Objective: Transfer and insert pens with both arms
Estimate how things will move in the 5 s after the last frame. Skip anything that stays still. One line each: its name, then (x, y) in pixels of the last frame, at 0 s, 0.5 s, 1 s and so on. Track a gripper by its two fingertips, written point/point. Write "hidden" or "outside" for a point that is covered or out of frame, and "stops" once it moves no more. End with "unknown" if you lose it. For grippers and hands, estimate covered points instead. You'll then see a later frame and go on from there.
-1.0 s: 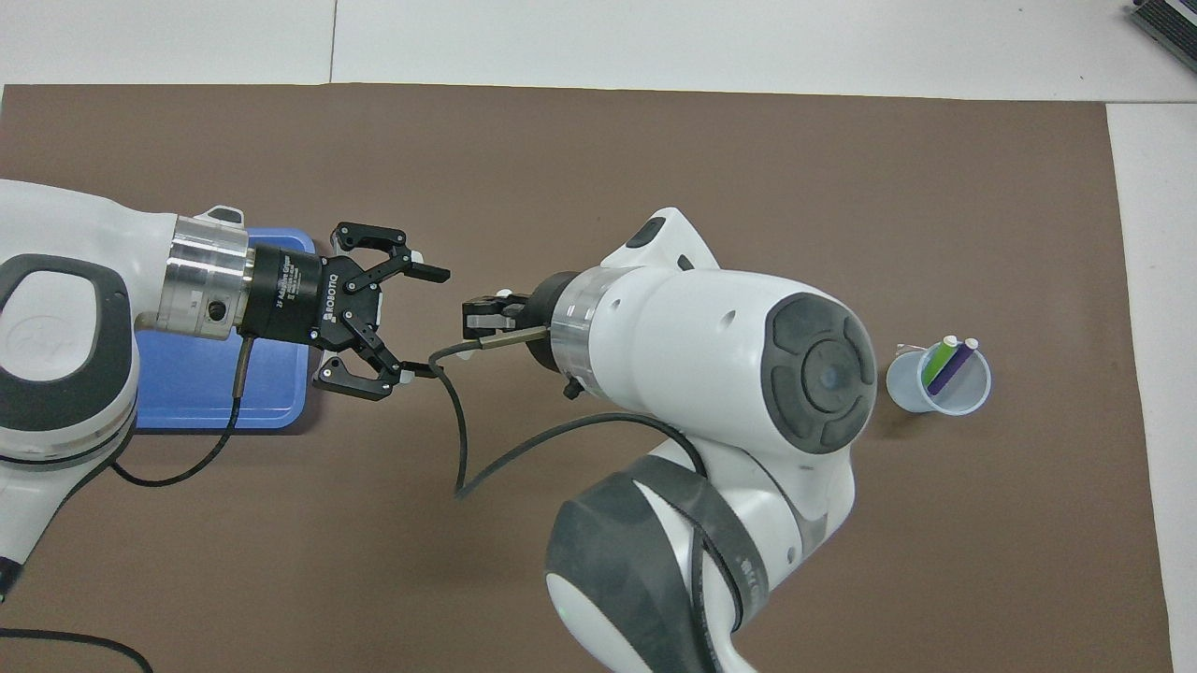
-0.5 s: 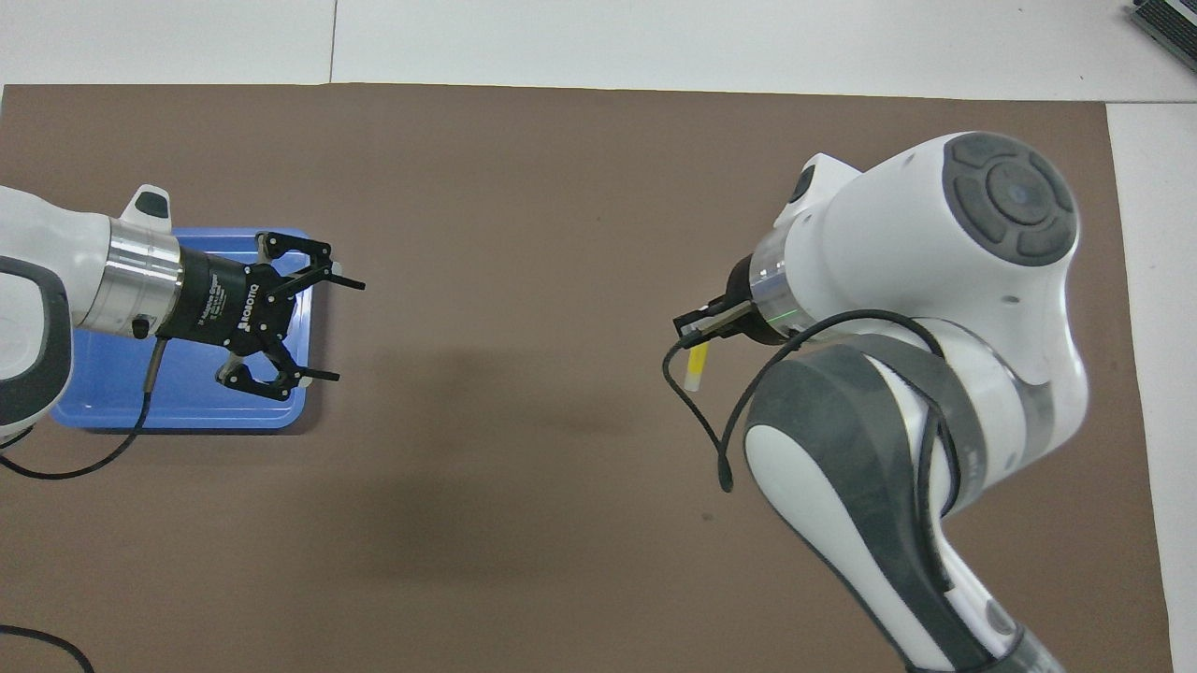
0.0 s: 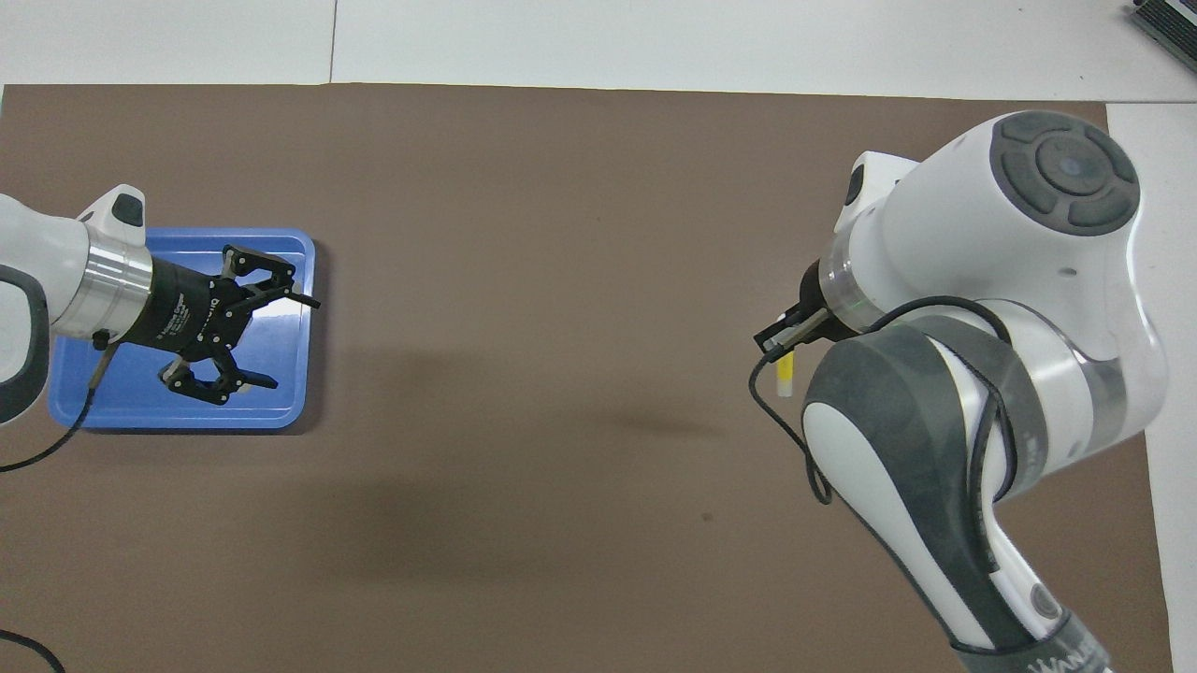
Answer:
yellow pen: (789, 353) hidden hidden (931, 376) stops
robot's left gripper: (237, 309)/(182, 367) (97, 258)/(3, 286) (81, 238)/outside (13, 317)/outside (18, 347)/outside (60, 348)/outside (87, 338)/outside (103, 350)/outside (115, 358)/(12, 366) (127, 355)/(26, 363) (124, 348)/(23, 356)
robot's right gripper: (875, 323)/(865, 335) (940, 325)/(933, 338) (934, 337)/(921, 362) (980, 321)/(926, 393) (1009, 347)/(927, 407) (1004, 342)/(917, 388) (1074, 334)/(980, 358) (1068, 338)/(974, 362) (1071, 338)/(976, 362) (1075, 333)/(978, 351) (1158, 329)/(1055, 335)

